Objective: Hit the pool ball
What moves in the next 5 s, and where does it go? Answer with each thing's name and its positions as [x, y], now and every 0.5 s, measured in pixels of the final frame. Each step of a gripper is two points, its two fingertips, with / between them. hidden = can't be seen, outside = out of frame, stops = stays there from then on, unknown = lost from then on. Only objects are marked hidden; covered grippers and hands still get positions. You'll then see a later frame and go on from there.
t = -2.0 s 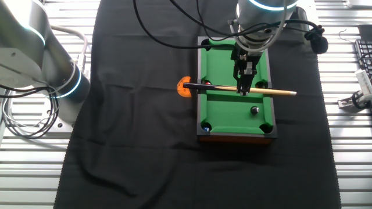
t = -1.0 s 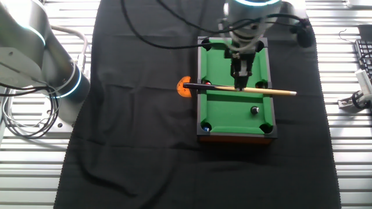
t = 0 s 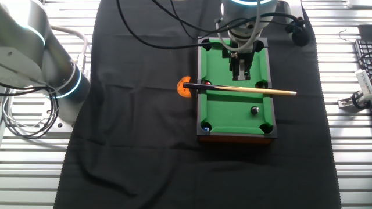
gripper: [237, 78]/[237, 78] [238, 78]/[238, 78] [238, 78]/[238, 78] [237, 79]/[237, 79] [238, 81]/[238, 81] [237, 82]/[237, 82] [236, 83]/[236, 83] [234, 85]/[234, 85] [234, 84]/[234, 84] [235, 82]/[235, 85] [233, 78]/[234, 88]

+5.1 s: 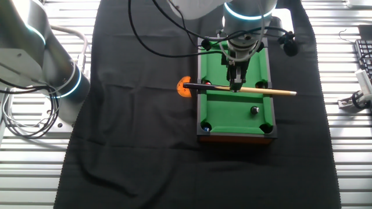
wooden pool cue with black handle: [239, 89] [239, 89] [239, 89] [239, 89] [239, 89] [239, 89] [238, 89] [237, 87] [232, 85] [229, 83] [228, 83]
gripper: [232, 79]/[233, 90] [232, 81]/[232, 92] [231, 83]/[232, 94] [231, 85]/[231, 95] [231, 88]/[231, 94] [231, 89]/[231, 94] [231, 90]/[231, 93] [230, 87]/[230, 91] [224, 86]/[224, 90] [221, 83]/[221, 87] [221, 83]/[221, 87]

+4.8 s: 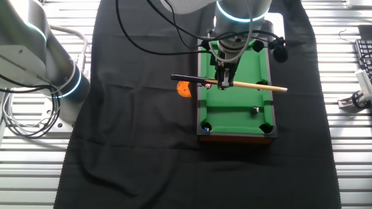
wooden pool cue with black handle: [228, 83] [228, 82] [228, 83] [226, 83] [225, 83] [224, 83] [222, 82] [219, 79] [215, 78] [212, 79] [208, 79]
gripper: [221, 83]/[221, 87] [221, 83]/[220, 87] [221, 83]/[221, 87] [219, 83]/[219, 87] [220, 83]/[219, 87] [217, 82]/[216, 85] [215, 82]/[214, 86] [213, 77]/[212, 81] [207, 77]/[206, 81] [202, 77]/[201, 81] [202, 77]/[201, 81]

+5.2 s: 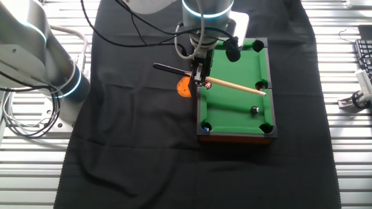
wooden pool cue with black handle: [208, 80] [206, 82] [205, 83] [203, 84] stops
gripper: [202, 78]/[200, 82] [199, 81]/[198, 85] [199, 82]/[198, 86] [195, 83]/[194, 87] stops

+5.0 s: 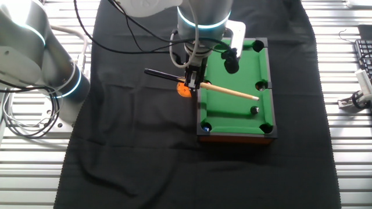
wooden pool cue with black handle: [201, 85] [201, 85] [201, 85] [199, 85] [197, 85] [194, 85] [193, 86] stops
gripper: [195, 84]/[194, 87] [194, 83]/[193, 87] [194, 84]/[193, 87] [194, 83]/[192, 87] [190, 84]/[189, 88] [188, 84]/[187, 88] stops

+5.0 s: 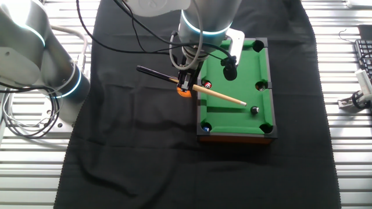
wooden pool cue with black handle: [190, 86] [191, 86] [191, 87] [194, 88] [198, 90] [199, 90] [195, 90] [190, 89] [190, 87] [192, 84] [195, 82]
gripper: [185, 85]/[184, 89] [185, 85]/[184, 89] [186, 85]/[185, 89] [188, 86]/[187, 90] [194, 89]/[193, 93] [194, 89]/[193, 93] [189, 89]/[188, 93] [184, 88]/[183, 92] [183, 86]/[182, 90] [186, 83]/[185, 87] [194, 80]/[193, 84]

